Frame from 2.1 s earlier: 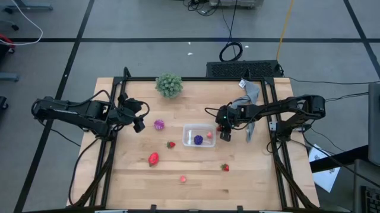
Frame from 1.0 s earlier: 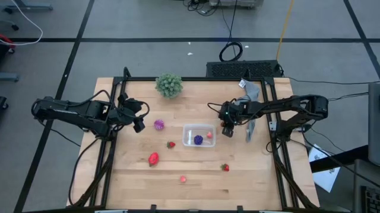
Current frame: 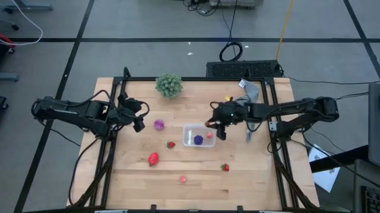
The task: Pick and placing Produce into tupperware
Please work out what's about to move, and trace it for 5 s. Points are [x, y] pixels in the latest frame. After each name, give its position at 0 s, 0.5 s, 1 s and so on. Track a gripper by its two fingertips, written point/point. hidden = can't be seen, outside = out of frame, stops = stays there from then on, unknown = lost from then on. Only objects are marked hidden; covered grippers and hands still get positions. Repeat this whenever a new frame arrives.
small red strawberry: [208, 124] [204, 129] [205, 133] stops
robot's left gripper: [143, 103]/[148, 112] [143, 103]/[148, 112] [144, 104]/[149, 112] [144, 103]/[149, 112] [145, 103]/[150, 112] [145, 103]/[150, 112] [145, 103]/[150, 112] [145, 103]/[150, 112] [147, 111]/[152, 119] [153, 113]/[157, 122] [152, 105]/[157, 113]
robot's right gripper: [207, 126]/[208, 122] [200, 132]/[201, 128] [204, 135]/[205, 131] [206, 136]/[207, 133] [206, 138]/[206, 134] [204, 138]/[205, 134] [204, 138]/[205, 133] [198, 139]/[198, 133] [208, 131]/[209, 124] [219, 131]/[221, 125] [222, 131]/[223, 125]

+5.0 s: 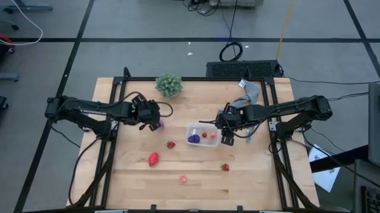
robot's left gripper: [152, 105]/[157, 113] [150, 102]/[158, 112] [156, 103]/[164, 115] [157, 116]/[163, 129] [152, 116]/[158, 128] [152, 117]/[158, 129] [151, 118]/[158, 129] [151, 120]/[158, 131] [153, 119]/[160, 130] stops

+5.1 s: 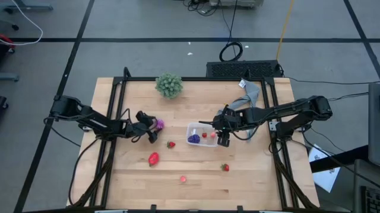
purple striped onion: [159, 124] [159, 123] [159, 122] [159, 122] [159, 122] [160, 122] [167, 123] [182, 127] [196, 128] [199, 131] [200, 132]
robot's left gripper: [156, 118]/[162, 129] [155, 117]/[162, 127] [155, 117]/[162, 128] [157, 119]/[162, 127] [158, 119]/[163, 127] [158, 118]/[163, 126] [166, 120]/[169, 129] [183, 123]/[185, 134] [196, 123]/[198, 134] [201, 128]/[202, 139] [203, 127]/[204, 138]
robot's right gripper: [216, 132]/[218, 126] [216, 132]/[217, 126] [216, 132]/[217, 126] [216, 132]/[217, 126] [216, 132]/[217, 126] [216, 133]/[217, 126] [216, 132]/[217, 126] [216, 132]/[217, 126] [216, 124]/[217, 118] [216, 118]/[217, 111] [216, 119]/[217, 112]

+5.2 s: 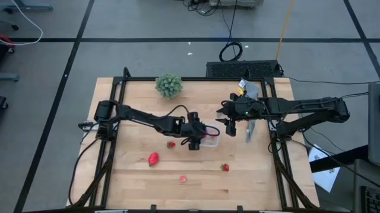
robot's left gripper: [203, 125]/[203, 136] [200, 123]/[201, 134] [197, 122]/[198, 132] [197, 122]/[198, 133] [197, 125]/[198, 136] [198, 127]/[200, 137] [198, 128]/[199, 139] [198, 128]/[199, 139] [198, 127]/[199, 139] [191, 122]/[192, 135] [164, 129]/[169, 141]
robot's right gripper: [216, 119]/[217, 112] [212, 112]/[214, 105] [212, 108]/[214, 100] stops

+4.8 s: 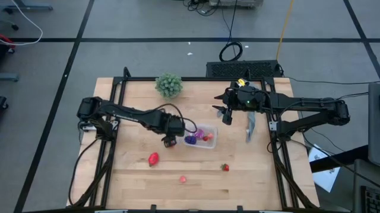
robot's left gripper: [166, 122]/[171, 134] [167, 135]/[170, 148] [170, 137]/[172, 149] [171, 138]/[173, 150] [171, 138]/[173, 150] [172, 140]/[173, 149] [172, 141]/[173, 147] [172, 141]/[173, 147] [181, 129]/[181, 136] [192, 125]/[192, 131] [196, 131]/[197, 137]
robot's right gripper: [213, 105]/[215, 98] [214, 105]/[216, 97] [214, 105]/[216, 97] [214, 105]/[216, 97] [214, 105]/[216, 97] [214, 105]/[216, 97] [214, 105]/[216, 97] [214, 104]/[216, 97] [214, 104]/[216, 97] [223, 99]/[226, 91] [226, 98]/[228, 90]

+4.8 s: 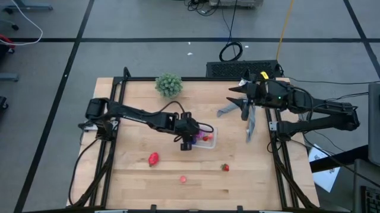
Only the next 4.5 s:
robot's left gripper: [195, 130]/[195, 136] [194, 129]/[194, 135] [191, 126]/[192, 132] [191, 127]/[192, 133] [192, 127]/[193, 133] [192, 124]/[193, 133] [180, 120]/[182, 131] [156, 140]/[161, 150] [153, 156]/[162, 163] [147, 155]/[156, 161]

